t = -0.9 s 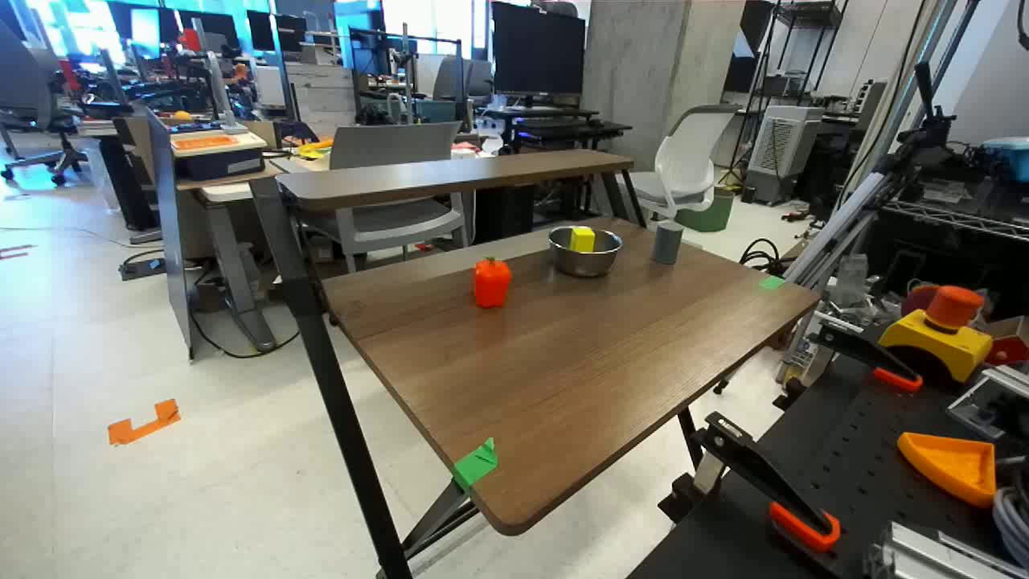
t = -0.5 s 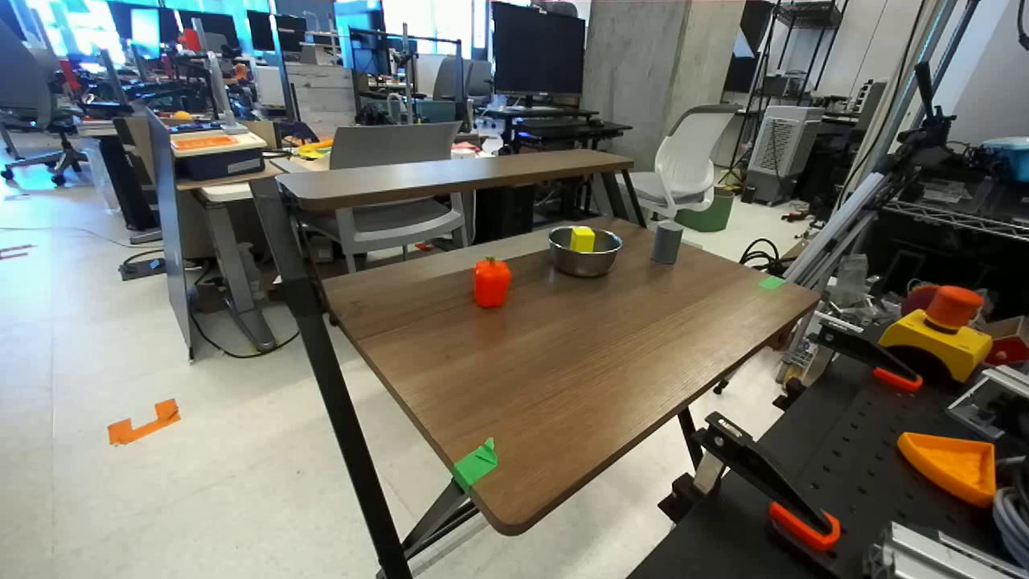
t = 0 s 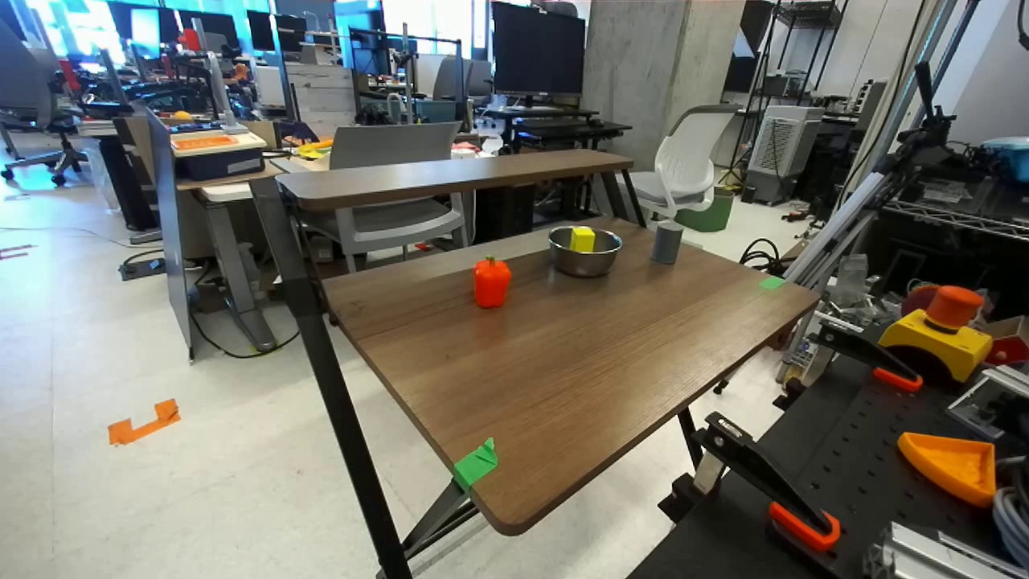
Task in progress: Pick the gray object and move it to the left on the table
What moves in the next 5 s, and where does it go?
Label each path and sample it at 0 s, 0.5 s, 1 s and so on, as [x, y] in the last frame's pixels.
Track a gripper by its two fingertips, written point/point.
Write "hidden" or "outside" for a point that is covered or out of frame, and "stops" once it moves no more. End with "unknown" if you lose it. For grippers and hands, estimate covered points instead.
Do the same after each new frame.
gray cup: [666, 243] [666, 243] [666, 243] [666, 243] [666, 243] [666, 241] [663, 234] [640, 231] [618, 228] [613, 245] [634, 276]
gripper: outside [764, 75]/[716, 82] [714, 158]/[670, 165] [697, 202]/[656, 211] [691, 222]/[650, 233] [687, 234]/[656, 243] [676, 226]/[656, 232] [637, 175]/[621, 181] [615, 194]/[603, 203] [619, 236]/[610, 248] [642, 269]/[636, 283]

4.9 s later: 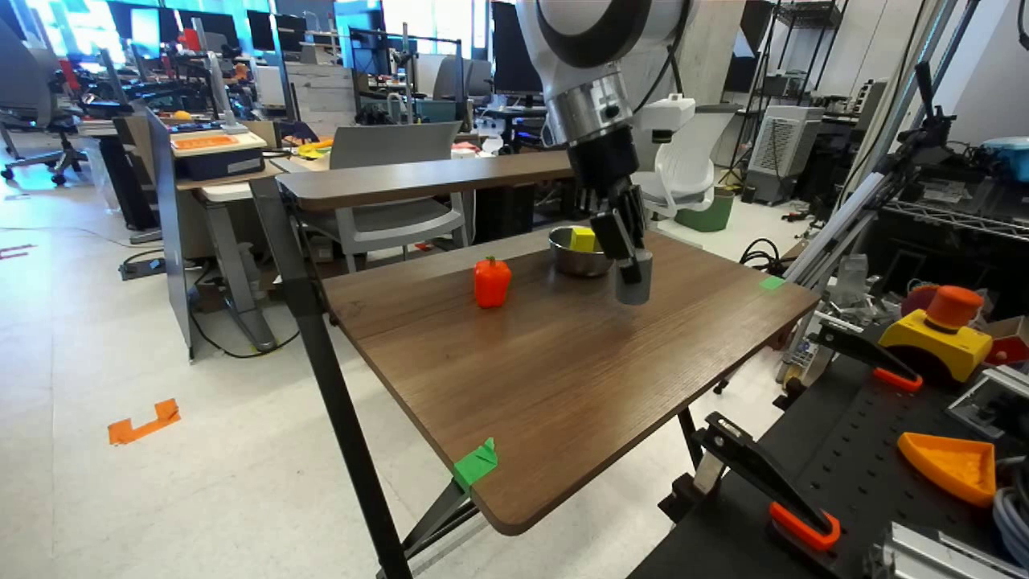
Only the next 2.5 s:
gripper: [639, 267]/[633, 280] [646, 260]/[642, 274] [637, 249]/[631, 262] [626, 291]/[618, 306] [629, 292]/[620, 309] [658, 267]/[644, 290]

